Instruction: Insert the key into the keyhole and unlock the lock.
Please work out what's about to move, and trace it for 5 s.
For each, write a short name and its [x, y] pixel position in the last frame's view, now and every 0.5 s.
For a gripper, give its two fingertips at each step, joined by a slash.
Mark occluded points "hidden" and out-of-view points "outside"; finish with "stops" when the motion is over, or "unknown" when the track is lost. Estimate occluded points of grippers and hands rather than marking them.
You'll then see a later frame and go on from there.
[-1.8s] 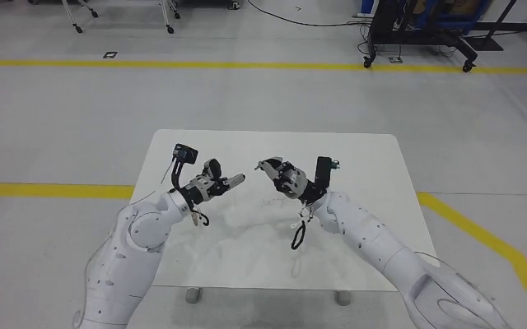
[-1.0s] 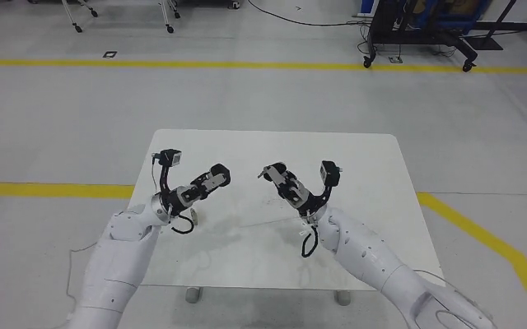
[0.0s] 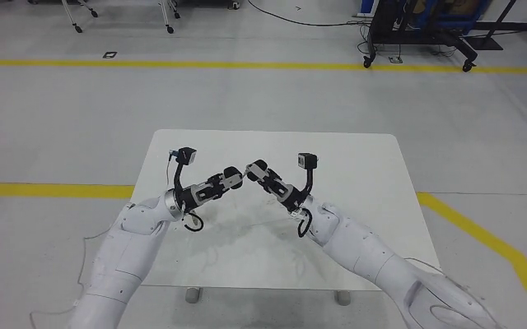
small silver key: [245, 173] [245, 172] [245, 172] [245, 174] [243, 177] [235, 173] [236, 185] [242, 193] [245, 195] [256, 190] [281, 182]
robot's left gripper: [241, 174]/[240, 177] [243, 174]/[243, 175] [246, 174]/[246, 175] [244, 174]/[244, 174] [242, 173]/[242, 173] [236, 170]/[236, 170] [235, 180]/[235, 180] [246, 191]/[246, 191] [246, 190]/[246, 190] [238, 180]/[240, 186] [225, 173]/[224, 182]
robot's right gripper: [250, 165]/[250, 165] [250, 164]/[250, 164] [249, 164]/[249, 164] [250, 168]/[249, 168] [245, 178]/[245, 178] [247, 177]/[242, 176] [251, 188]/[248, 185] [247, 194]/[248, 192] [245, 195]/[245, 195] [259, 192]/[258, 192] [284, 184]/[284, 184]

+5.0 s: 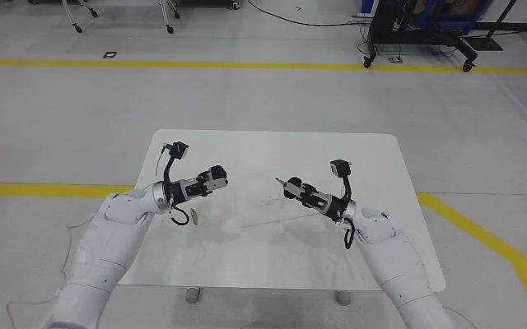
small silver key: [281, 182] [281, 182] [281, 182] [281, 182] [281, 182] [281, 182] [281, 182] [269, 174] [261, 170] [257, 176] [254, 179]
brass padlock: [194, 216] [194, 216] [194, 216] [194, 216] [196, 215] [207, 201] [211, 191] [223, 176] [233, 167] [237, 166] [239, 163]
robot's left gripper: [225, 173]/[224, 182] [160, 198]/[201, 214] [173, 211]/[211, 215] [183, 213]/[203, 215] [195, 211]/[196, 211] [205, 196]/[206, 196] [208, 186]/[208, 186] [228, 161]/[228, 161] [233, 160]/[233, 159] [244, 155]/[244, 154] [244, 153]/[244, 153]
robot's right gripper: [284, 184]/[284, 184] [284, 184]/[284, 184] [284, 184]/[284, 184] [284, 184]/[284, 184] [284, 184]/[284, 184] [284, 184]/[284, 184] [284, 184]/[284, 184] [270, 175]/[270, 175] [266, 171]/[266, 171] [260, 180]/[260, 180] [259, 180]/[259, 181]

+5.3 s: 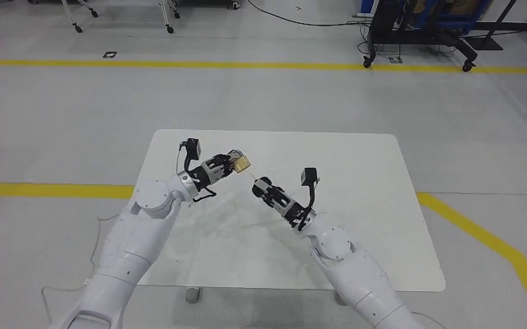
small silver key: [254, 177] [250, 174] [249, 172] [248, 171] [243, 169] [243, 170] [244, 170] [244, 170] [246, 171] [249, 178] [255, 198]
brass padlock: [240, 161] [240, 162] [241, 162] [242, 162] [236, 160] [237, 161] [238, 162] [239, 162] [241, 162] [246, 169] [253, 188]
robot's left gripper: [242, 154]/[242, 153] [244, 155]/[244, 155] [245, 156]/[245, 155] [244, 155]/[244, 155] [241, 153]/[241, 152] [244, 154]/[244, 153] [246, 155]/[245, 155] [245, 155]/[245, 155] [247, 157]/[247, 156] [244, 152]/[244, 152] [255, 182]/[256, 181]
robot's right gripper: [255, 180]/[255, 180] [252, 174]/[252, 174] [248, 175]/[248, 175] [251, 168]/[252, 170] [252, 172]/[241, 190] [248, 173]/[233, 193] [241, 175]/[241, 175] [248, 170]/[241, 178] [244, 170]/[244, 171] [270, 159]/[253, 175] [317, 157]/[284, 170]

